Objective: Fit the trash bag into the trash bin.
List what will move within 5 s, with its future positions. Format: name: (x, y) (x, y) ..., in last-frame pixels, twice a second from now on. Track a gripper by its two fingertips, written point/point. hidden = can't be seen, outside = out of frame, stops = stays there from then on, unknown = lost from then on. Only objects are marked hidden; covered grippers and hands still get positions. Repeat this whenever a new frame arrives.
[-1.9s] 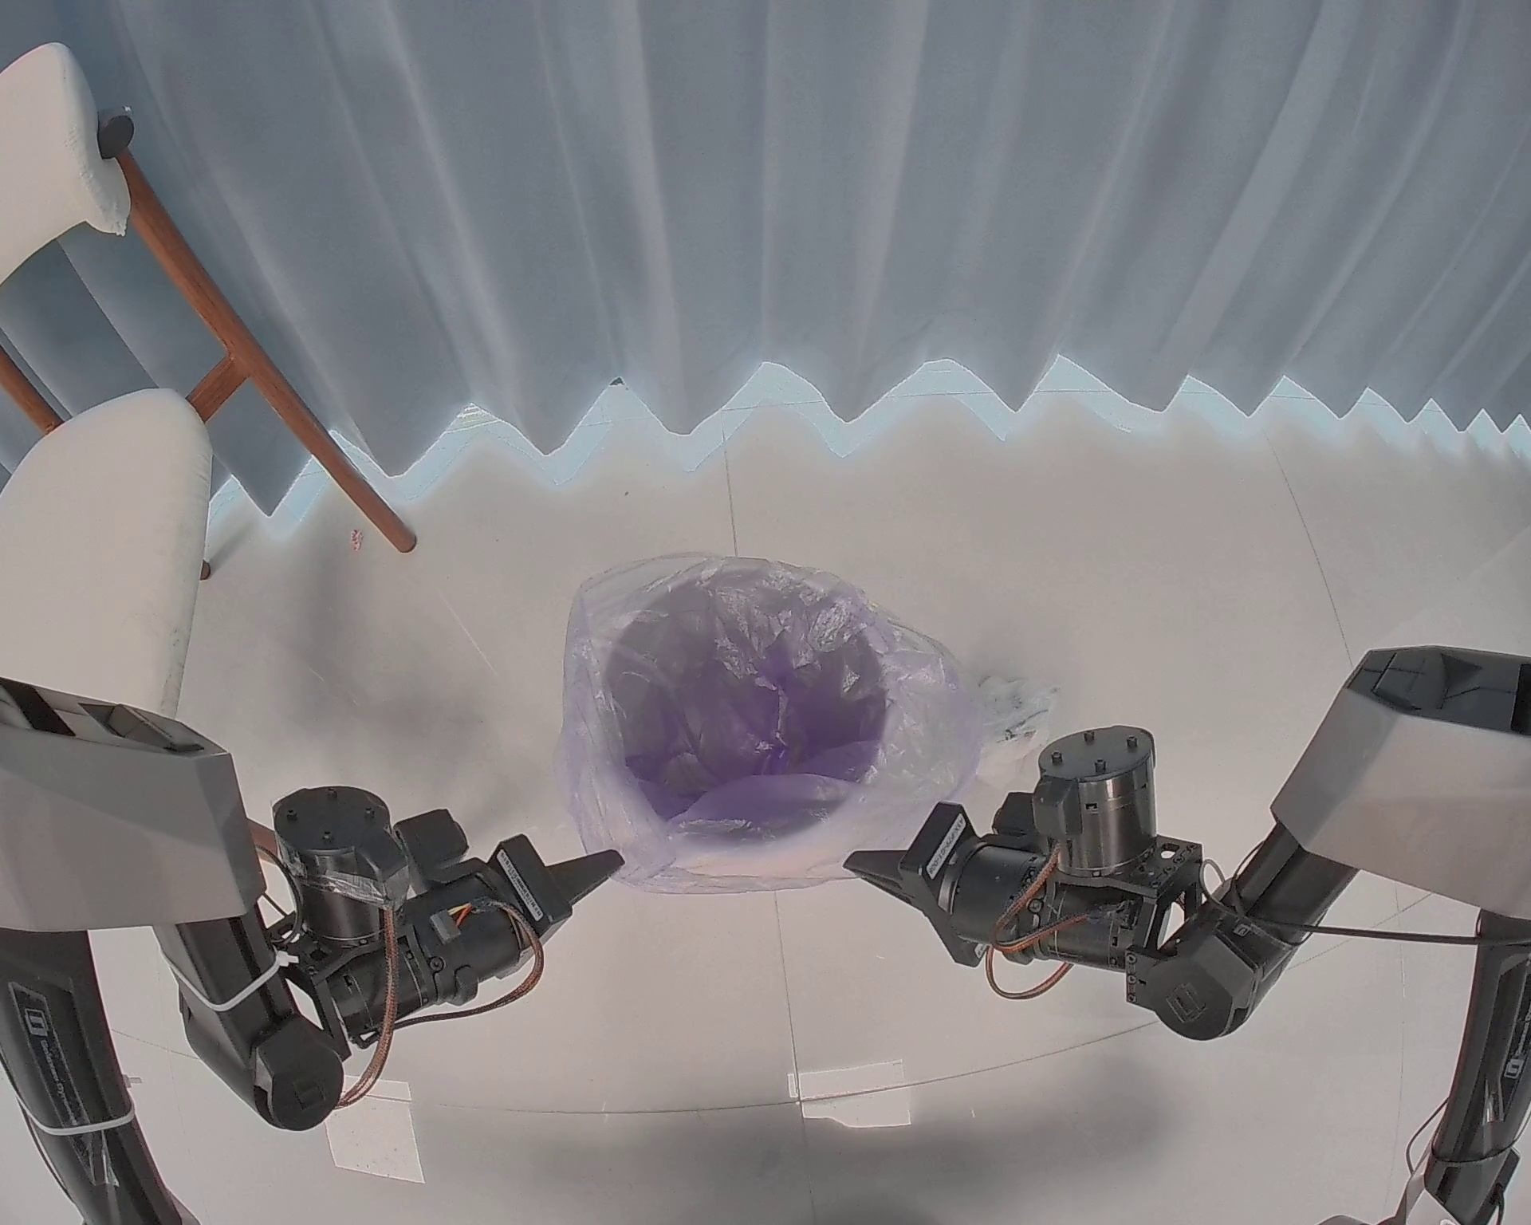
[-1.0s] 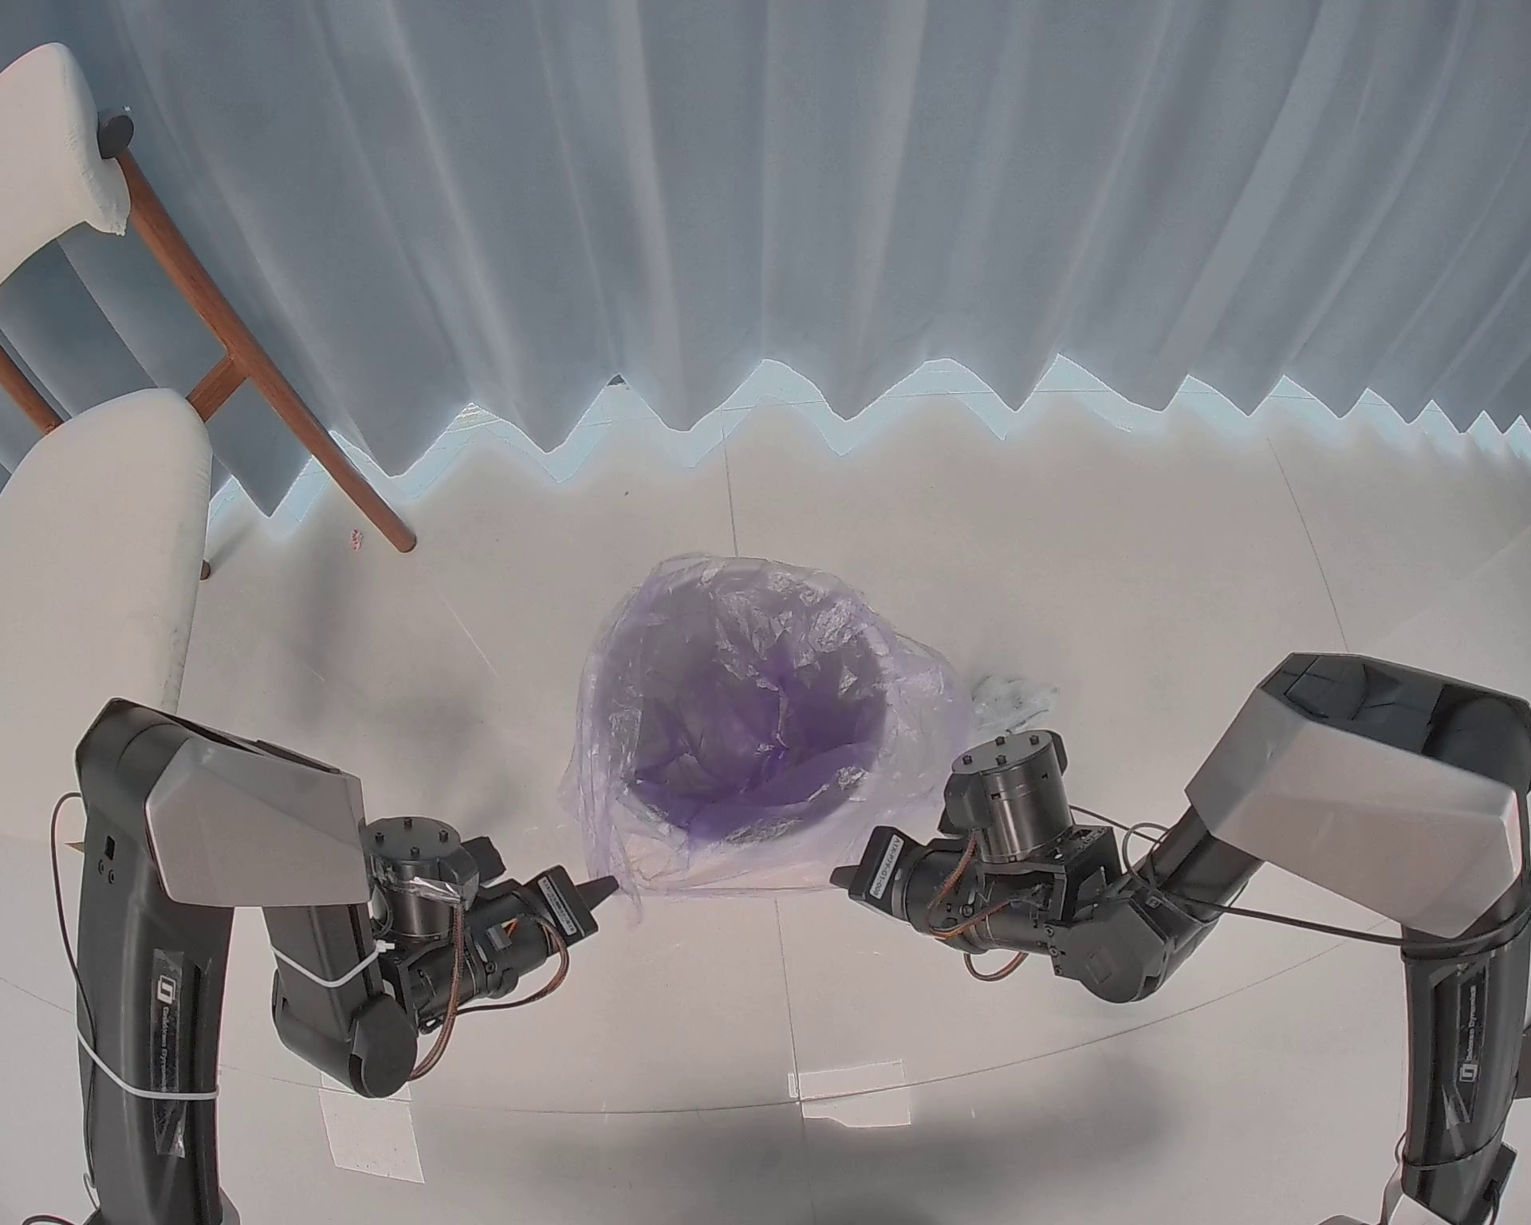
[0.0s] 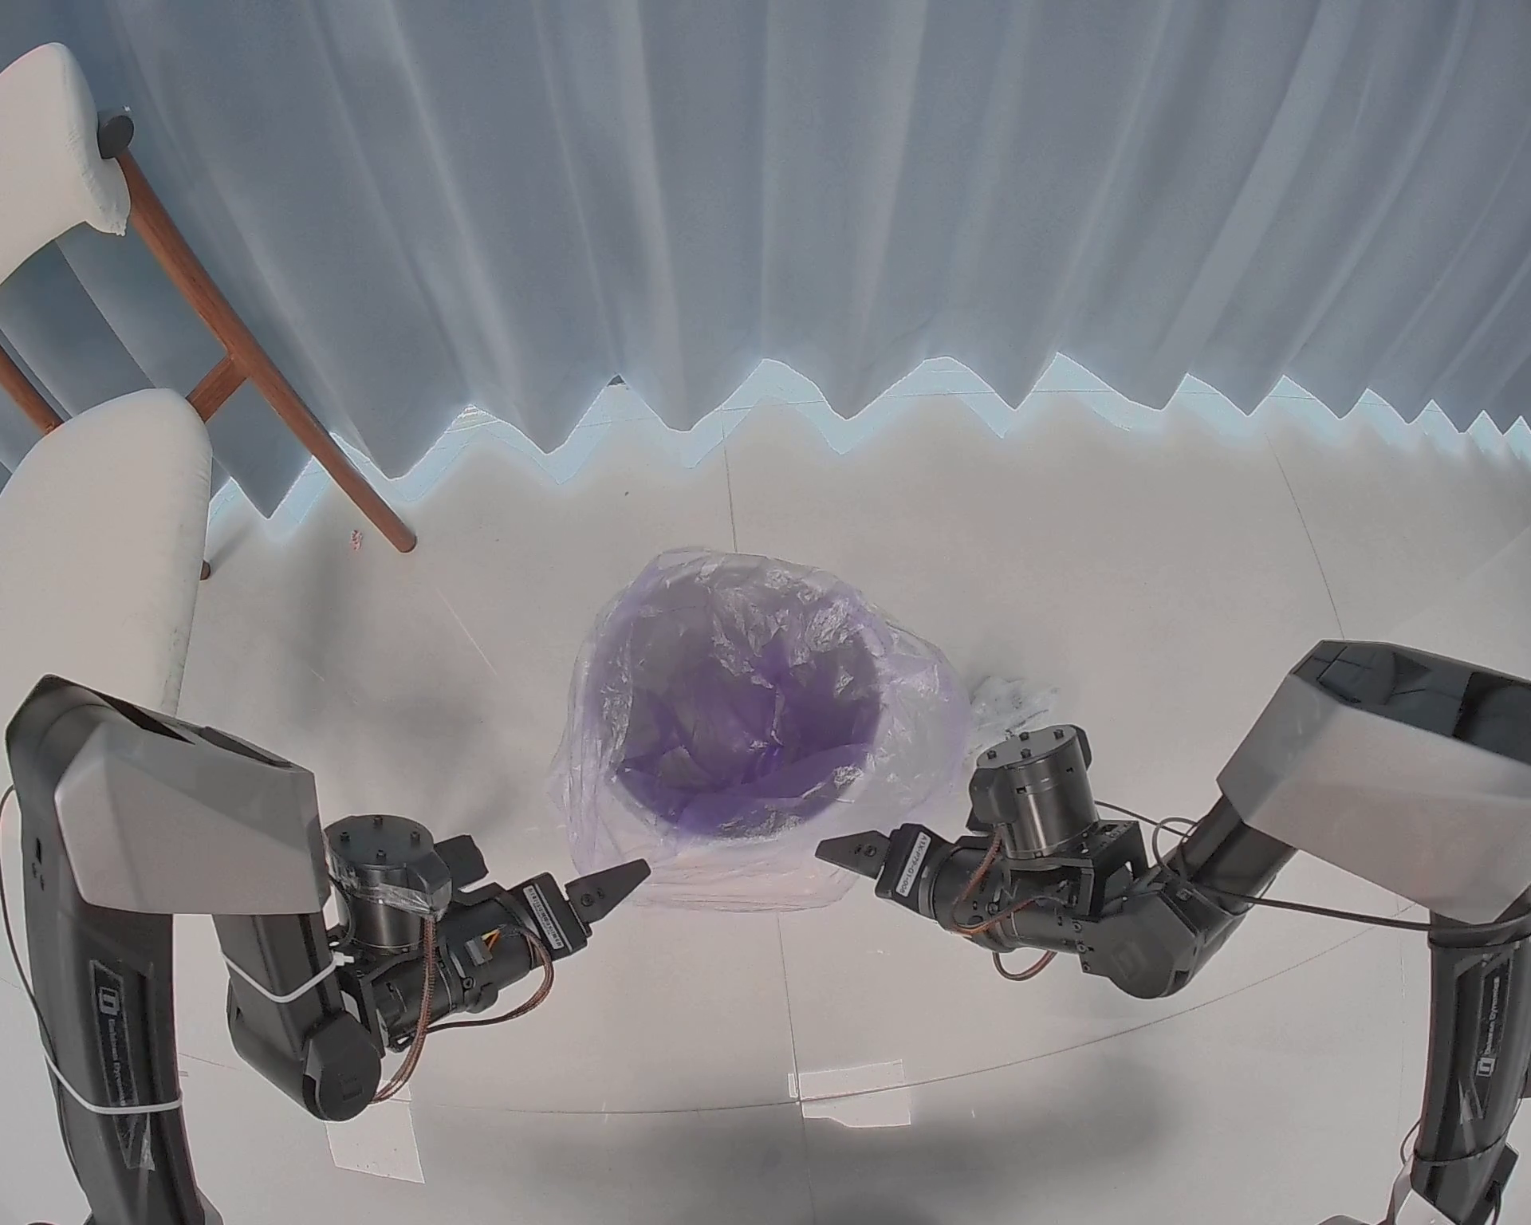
robot's left gripper: (565, 907)/(642, 872) (535, 766)/(647, 795) (561, 665)/(641, 689) (550, 650)/(556, 651) (543, 655)/(546, 652) (527, 675)/(530, 672) (546, 709)/(548, 706) (557, 747)/(571, 729) (480, 747)/(536, 690) (572, 831)/(645, 785) (616, 867)/(673, 838)
robot's right gripper: (827, 855)/(915, 902) (842, 817)/(926, 866) (853, 804)/(936, 855) (859, 803)/(940, 854) (861, 802)/(942, 853) (884, 772)/(961, 828) (896, 763)/(971, 819) (896, 758)/(970, 815) (895, 766)/(969, 822) (885, 788)/(960, 841) (884, 798)/(959, 849)

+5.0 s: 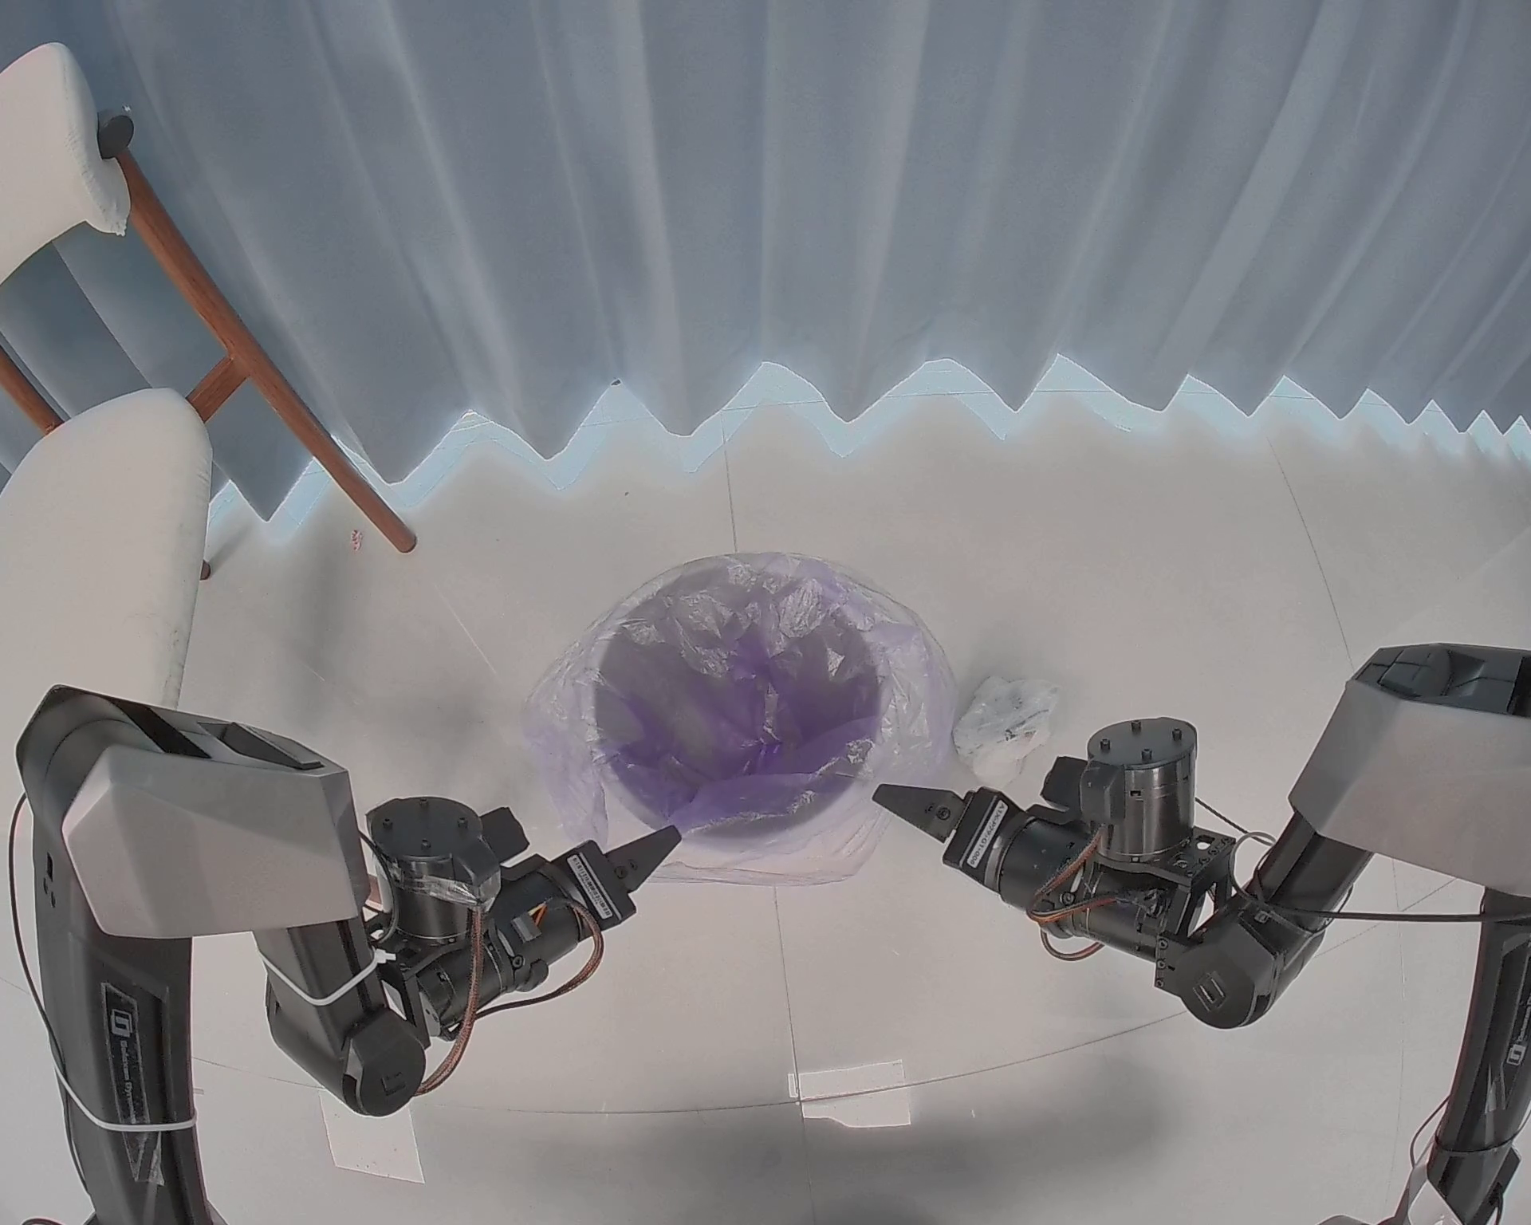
robot's left gripper: (616, 867)/(673, 838) (638, 888)/(642, 886) (655, 903)/(659, 901) (604, 947)/(689, 916) (512, 842)/(588, 793) (492, 796)/(560, 744) (439, 690)/(499, 644) (378, 648)/(428, 615) (422, 666)/(464, 623) (420, 650)/(463, 605) (417, 644)/(460, 600)
robot's right gripper: (884, 798)/(959, 849) (884, 806)/(960, 856) (883, 803)/(958, 853) (883, 808)/(958, 858) (885, 798)/(959, 848) (895, 787)/(967, 840) (923, 701)/(982, 758) (913, 635)/(969, 685) (938, 667)/(941, 670) (925, 711)/(929, 714) (912, 661)/(958, 709)

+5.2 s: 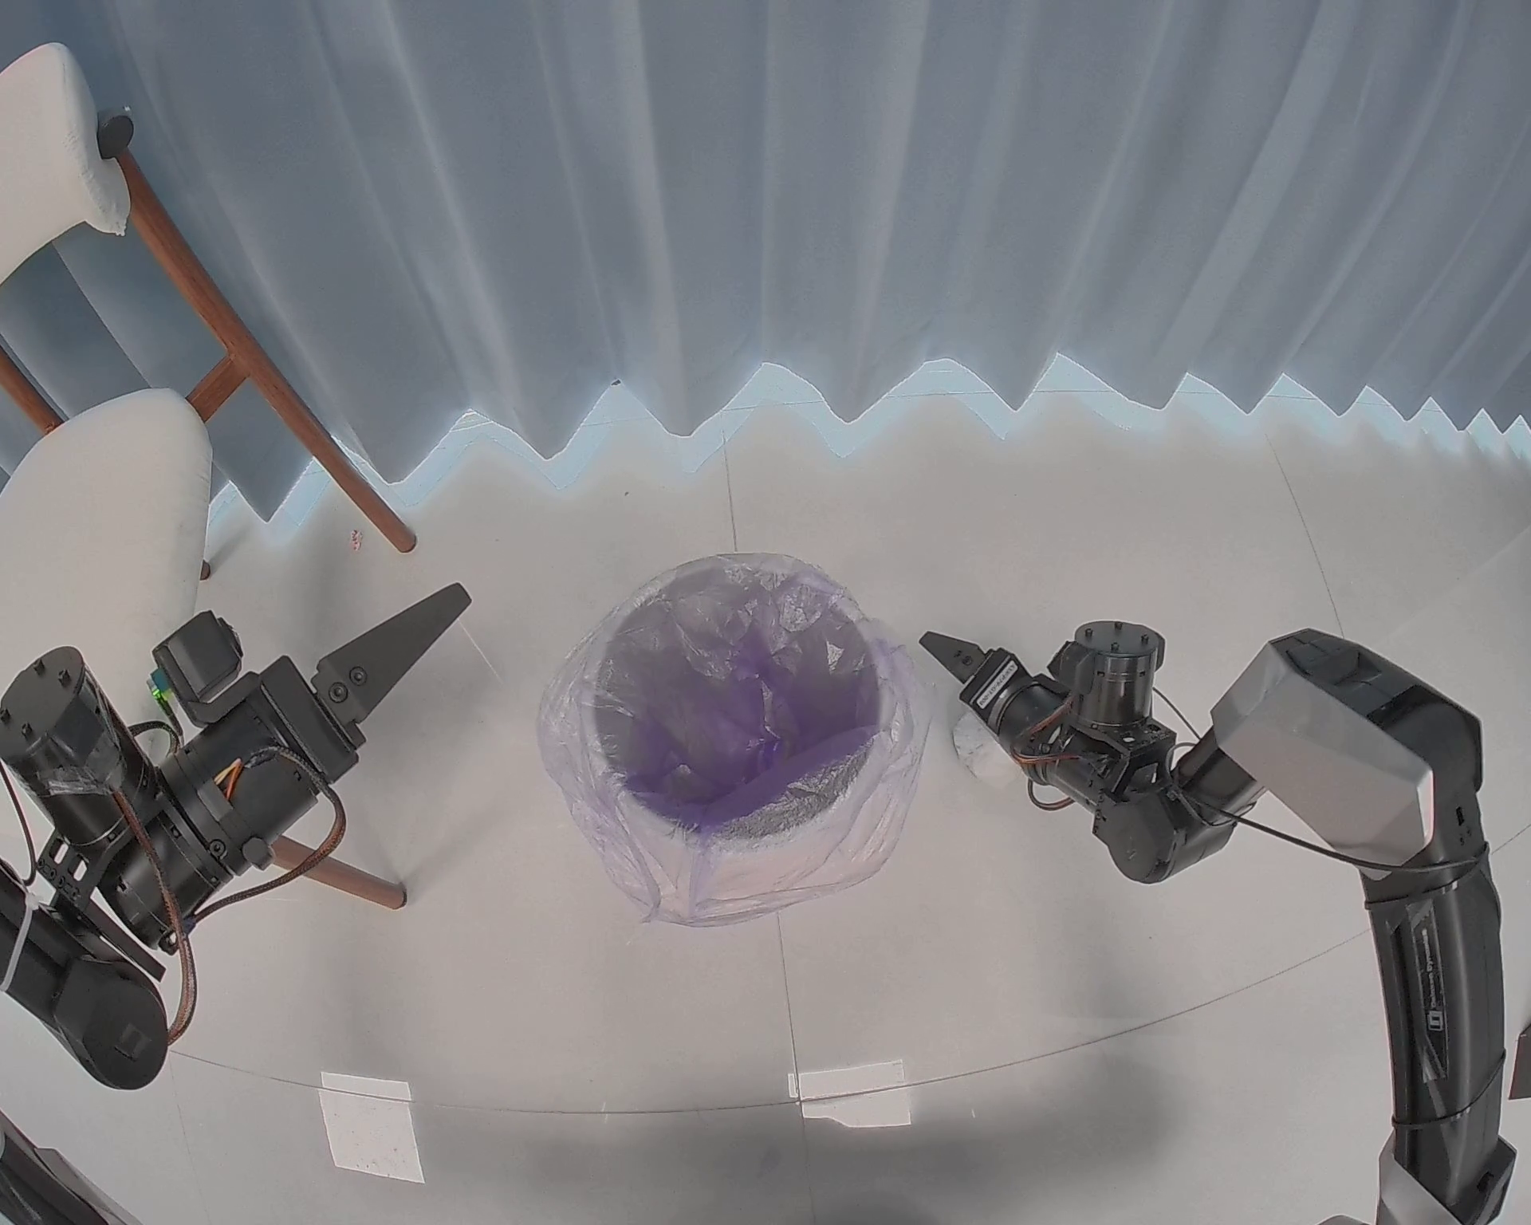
purple trash bag: (732, 737) (725, 739) (646, 742) (604, 740) (581, 710) (586, 637) (589, 608) (587, 671) (586, 708) stops
crumpled white paper: (1005, 725) (998, 725) (933, 727) (896, 727) (872, 705) (869, 647) (868, 625) (872, 676) (875, 706) stops
robot's left gripper: (416, 646)/(459, 602) (411, 664)/(450, 626) (396, 660)/(437, 626) (370, 637)/(411, 604) (369, 634)/(408, 601) (355, 624)/(393, 592) (327, 634)/(381, 622) (309, 631)/(364, 621) (312, 620)/(366, 609) (313, 622)/(367, 612) (317, 631)/(372, 623)
robot's right gripper: (928, 645)/(982, 705) (975, 706)/(1057, 730) (952, 754)/(1038, 767) (921, 768)/(1008, 777) (909, 730)/(992, 750) (905, 736)/(985, 764) (874, 703)/(954, 732) (876, 660)/(955, 692) (877, 775)/(957, 800) (903, 834)/(984, 861) (919, 808)/(1024, 838)

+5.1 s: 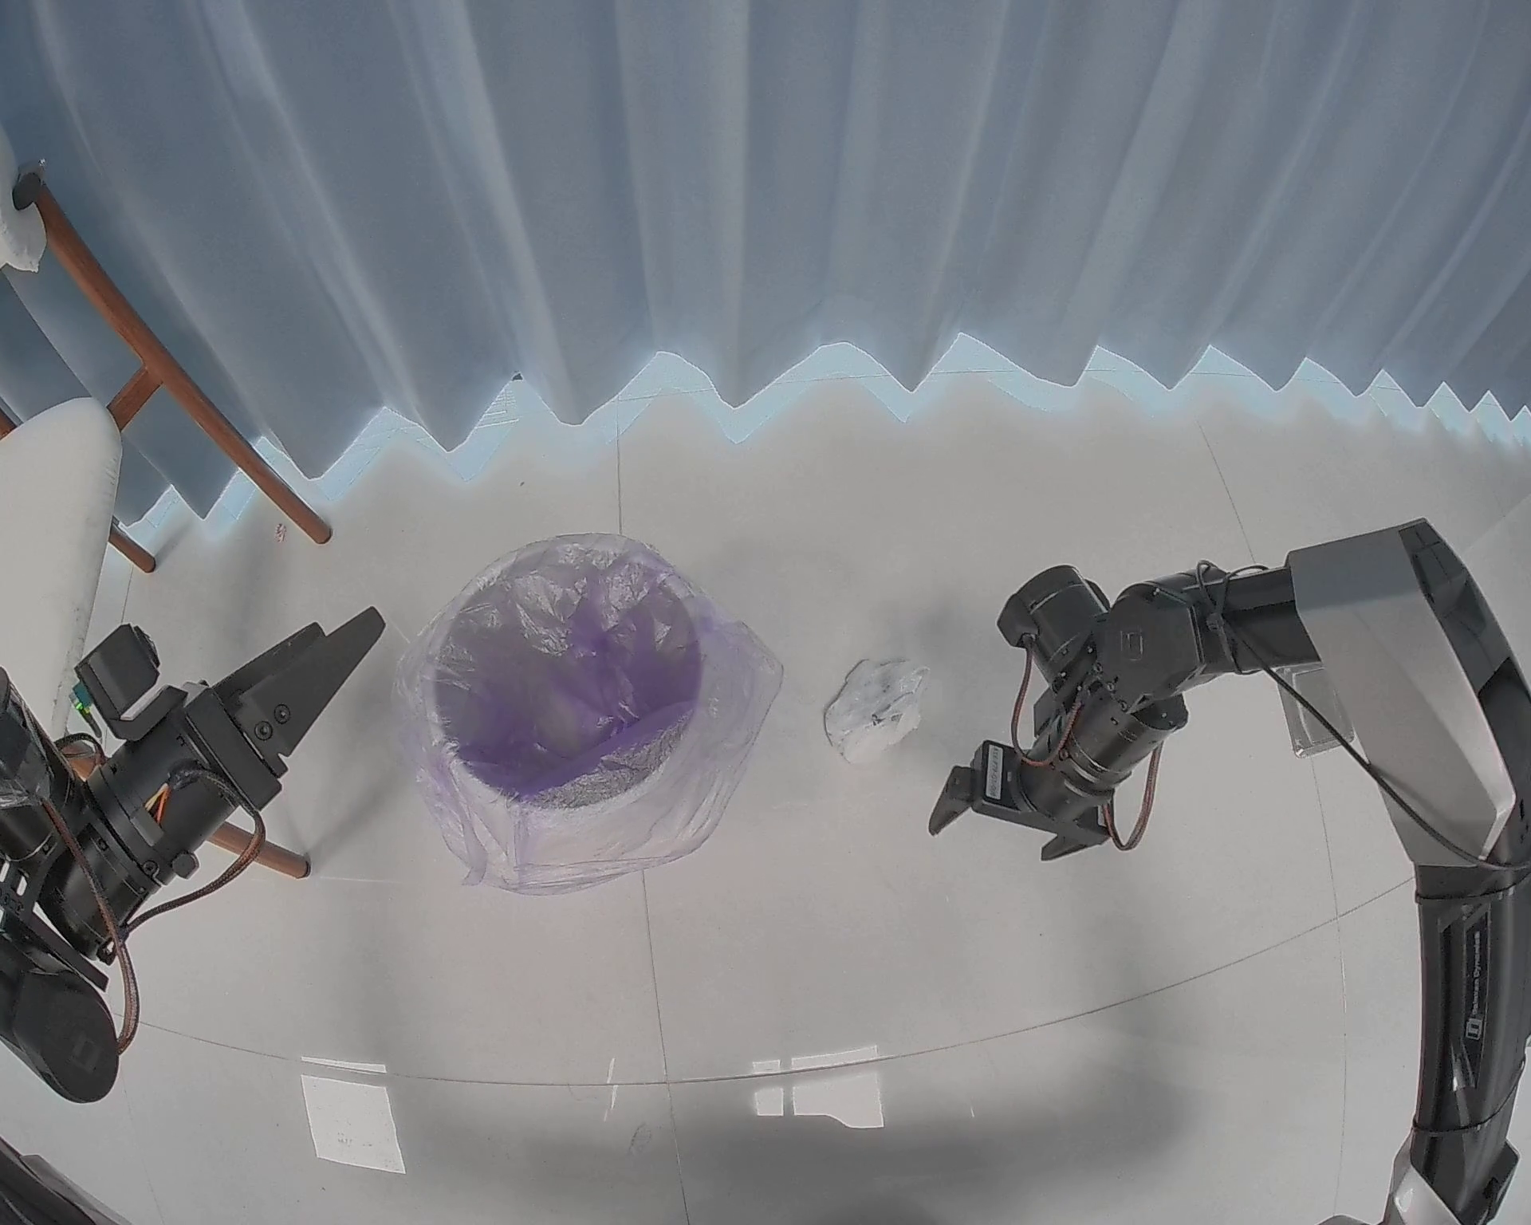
purple trash bag: (586, 713) (586, 713) (586, 713) (585, 722) (581, 752) (579, 776) (581, 792) (581, 799) (581, 804) (584, 809) (598, 811)
crumpled white paper: (876, 711) (876, 711) (876, 711) (876, 717) (878, 738) (880, 756) (880, 769) (883, 767) (896, 751) (888, 735) (796, 713)
robot's left gripper: (319, 633)/(374, 625) (321, 638)/(376, 631) (320, 646)/(374, 641) (304, 647)/(359, 639) (303, 653)/(359, 645) (311, 656)/(373, 660) (314, 662)/(377, 669) (315, 668)/(378, 676) (320, 670)/(383, 684) (296, 644)/(360, 645) (282, 638)/(349, 629)
robot's right gripper: (937, 832)/(1044, 857) (908, 774)/(1004, 788) (896, 708)/(985, 723) (885, 748)/(971, 764) (882, 735)/(966, 751) (873, 738)/(956, 754) (858, 738)/(941, 754) (846, 745)/(928, 760) (894, 764)/(906, 766) (904, 726)/(917, 731) (801, 712)/(816, 717)

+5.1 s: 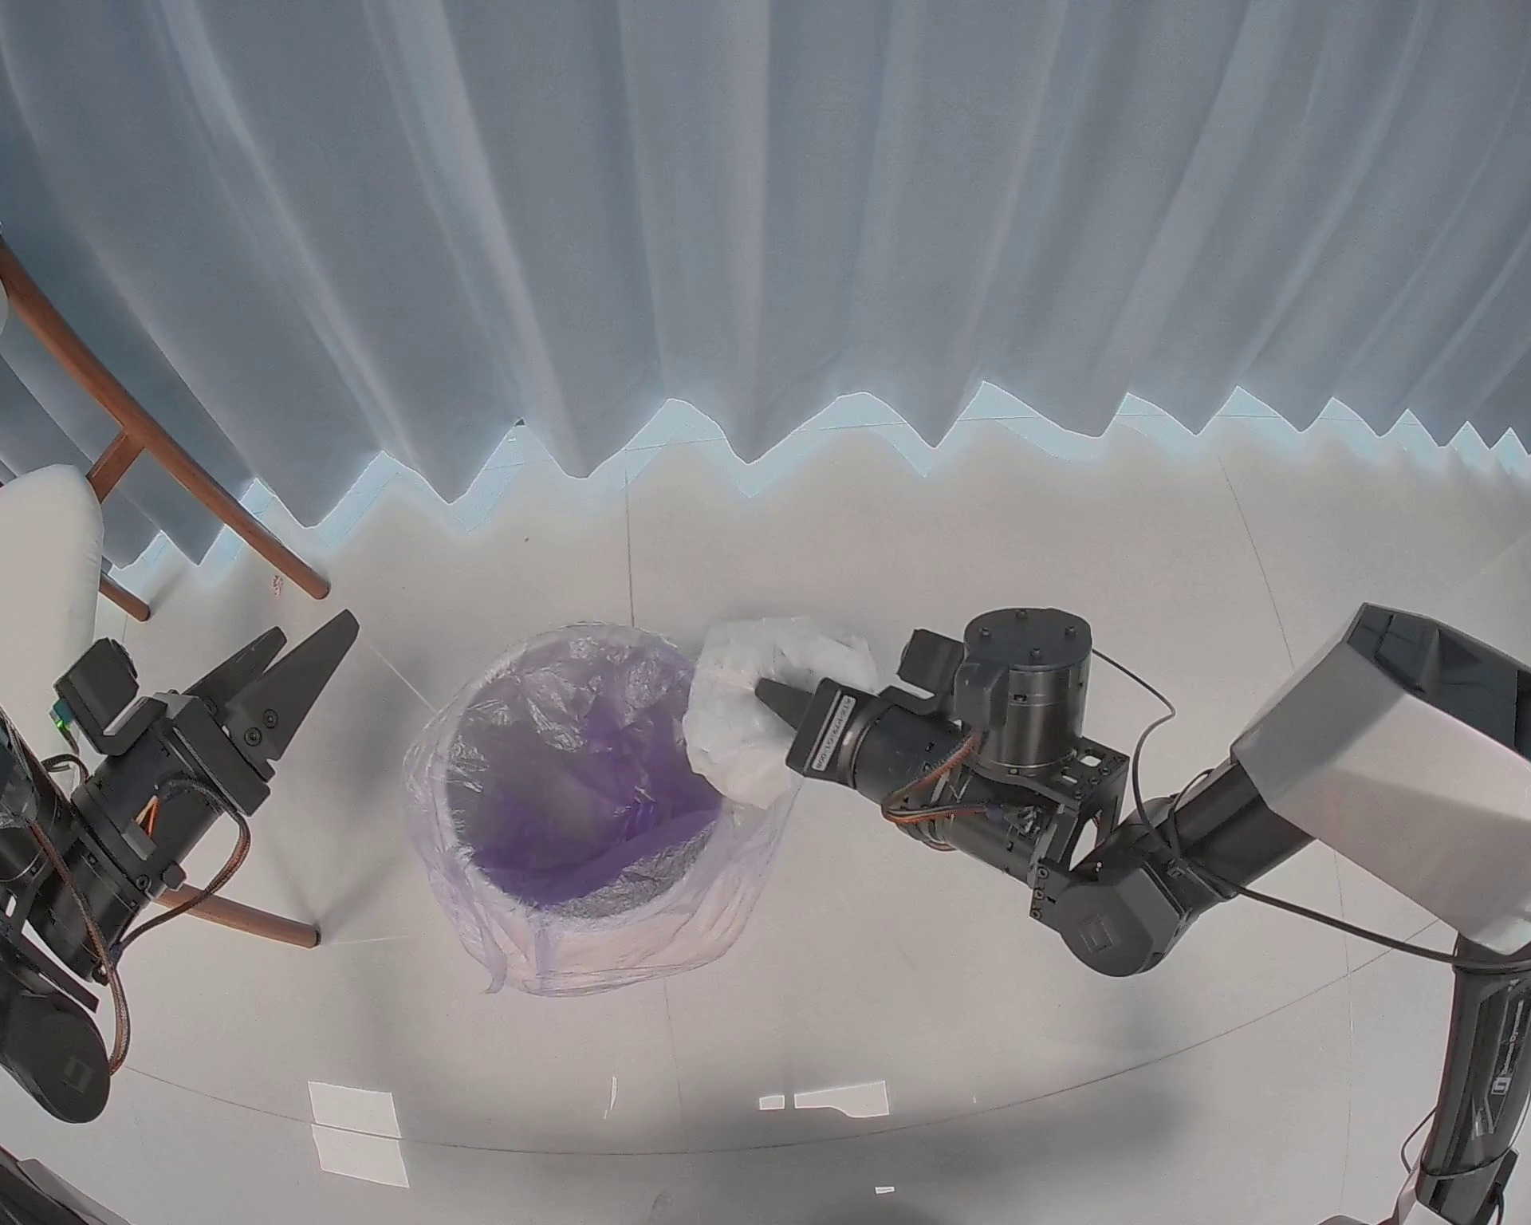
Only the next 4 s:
purple trash bag: (600, 811) (684, 816) (691, 840) stops
crumpled white paper: (777, 708) (706, 727) (701, 770) (690, 812) (684, 837) stops
robot's left gripper: (281, 637)/(348, 627) (292, 637)/(361, 631) (292, 636)/(360, 632) (293, 639)/(361, 636) (290, 632)/(357, 631) (224, 604)/(291, 614) (130, 815)/(211, 862) (119, 1017)/(223, 1091) (56, 1022)/(160, 1068)
robot's right gripper: (769, 690)/(784, 695) (687, 707)/(703, 710) (694, 754)/(709, 756) (667, 781)/(756, 789) (728, 729)/(835, 739) (1102, 680)/(1210, 678) (1419, 754)/(1495, 757) (1433, 996)/(1510, 958) (1465, 1001)/outside

